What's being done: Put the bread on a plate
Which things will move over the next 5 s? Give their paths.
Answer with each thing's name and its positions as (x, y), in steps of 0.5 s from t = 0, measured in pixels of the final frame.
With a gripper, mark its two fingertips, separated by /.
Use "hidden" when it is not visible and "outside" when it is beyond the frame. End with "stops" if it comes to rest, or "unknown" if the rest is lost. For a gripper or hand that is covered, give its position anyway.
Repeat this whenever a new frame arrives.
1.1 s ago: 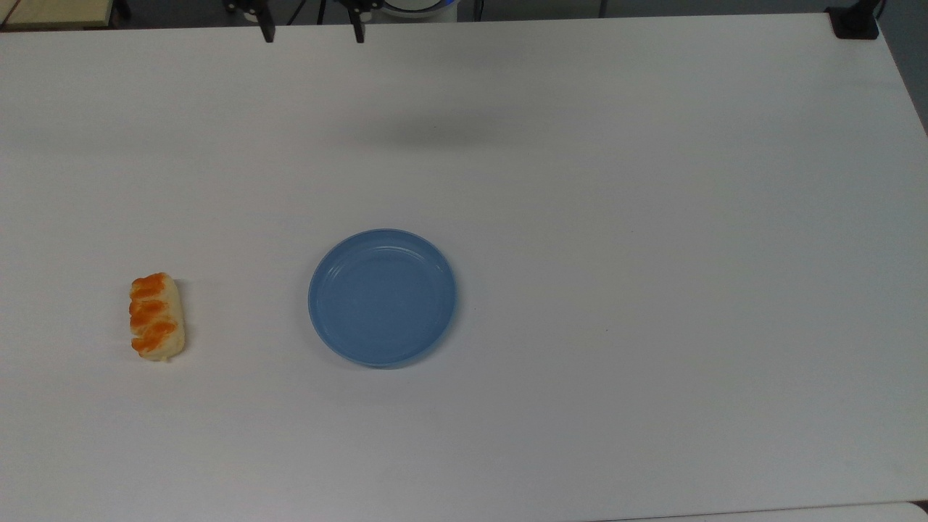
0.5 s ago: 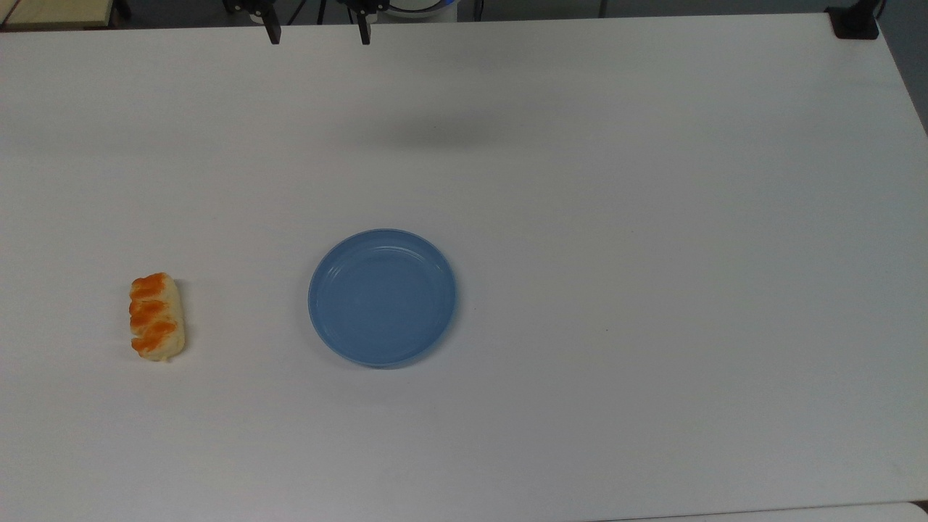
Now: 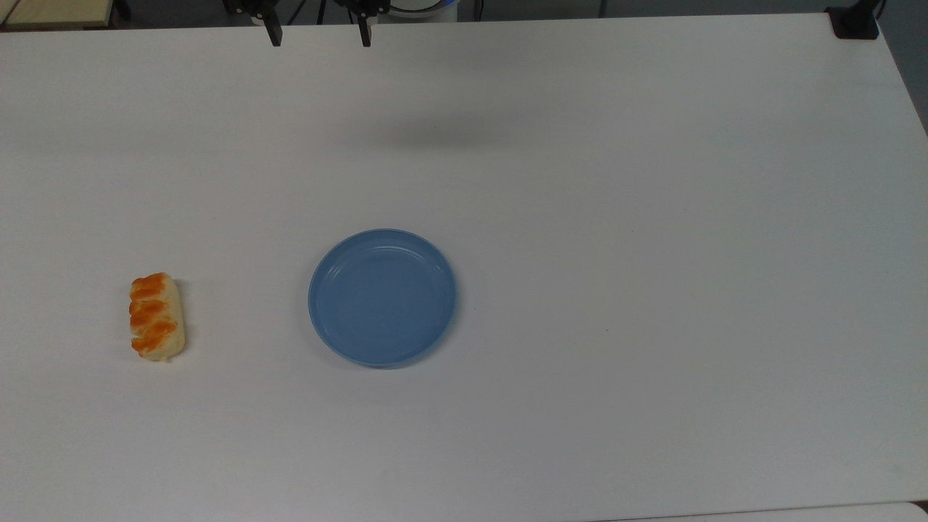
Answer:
bread roll: (157, 316) (157, 316) (157, 316) (157, 316) (157, 316) (157, 316) (157, 316) (157, 316) (156, 318) (172, 297) (293, 256)
black robot gripper: (277, 45)/(367, 46) (280, 50)/(370, 51) (281, 55)/(370, 55) (232, 101)/(321, 100) (168, 196)/(256, 197) (133, 257)/(212, 270) (130, 294)/(203, 308) (129, 307)/(194, 320) (143, 312)/(166, 317) (161, 290)/(182, 294) (280, 249)/(301, 253)

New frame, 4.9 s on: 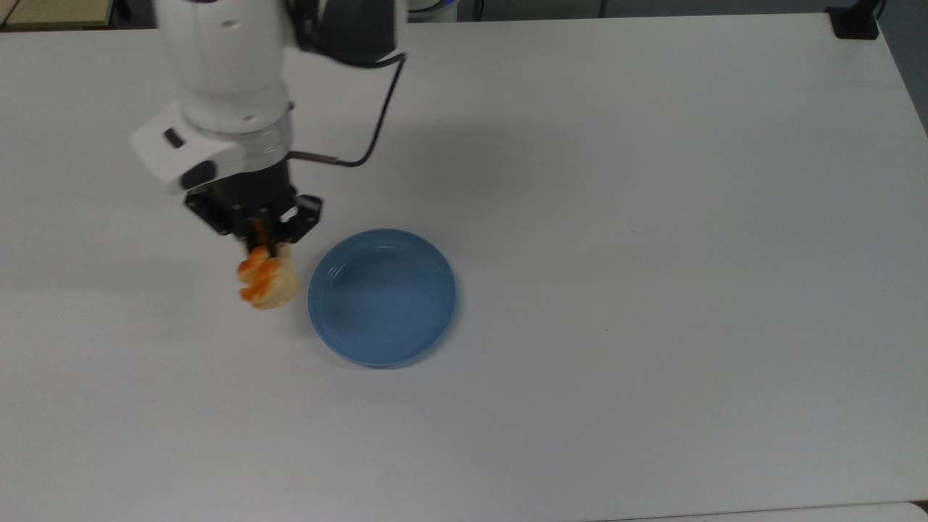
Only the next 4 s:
bread roll: (265, 261) (362, 245) (378, 258) (377, 279) (390, 278) stops
black robot gripper: (252, 254)/(274, 258) (347, 238)/(369, 242) (363, 251)/(385, 255) (361, 268)/(385, 276) (332, 254)/(399, 280) (281, 172)/(359, 197) (235, 18)/(325, 27) (252, 16)/(343, 26) (262, 15)/(354, 25)

